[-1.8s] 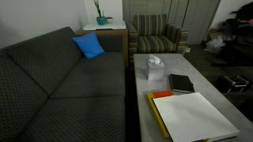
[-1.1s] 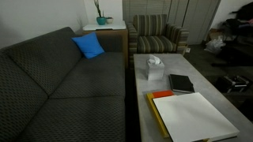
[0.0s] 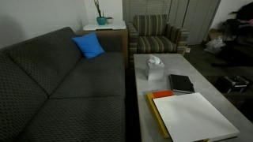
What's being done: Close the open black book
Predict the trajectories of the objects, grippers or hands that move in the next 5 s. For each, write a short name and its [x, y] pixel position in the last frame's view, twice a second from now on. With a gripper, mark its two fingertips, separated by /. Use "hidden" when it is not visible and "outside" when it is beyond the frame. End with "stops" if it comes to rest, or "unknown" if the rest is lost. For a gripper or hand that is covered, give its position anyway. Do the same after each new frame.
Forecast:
gripper: outside [238, 17]/[229, 17] [211, 42]/[202, 44] [208, 43]/[196, 47] [197, 69]/[183, 74] [193, 72]/[179, 77] [177, 84]/[164, 89] [167, 94]/[154, 100] [168, 93]/[154, 100] [170, 94]/[155, 100] [172, 103]/[155, 110]

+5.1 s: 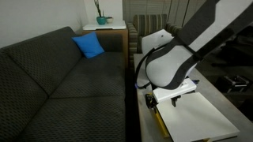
black book with yellow spine: [195, 117] [195, 117] [195, 117] [195, 117] [197, 117] [197, 117] [198, 117] [198, 116] [201, 115] [205, 114] [210, 114]
gripper: [172, 105]/[155, 111] [177, 115]/[160, 122] [177, 117]/[161, 125] [180, 124]/[163, 133] [186, 125]/[167, 134] [187, 127]/[169, 137] [191, 129]/[173, 140] [194, 128]/[178, 140] [194, 117]/[179, 132] [198, 103]/[184, 118] [202, 97]/[188, 111]

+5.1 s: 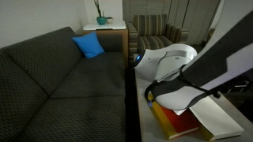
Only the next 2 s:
gripper: [202, 96]/[187, 109] [210, 86]/[195, 98] [225, 77]/[209, 91] [238, 82]/[219, 96] [230, 83]/[211, 95]

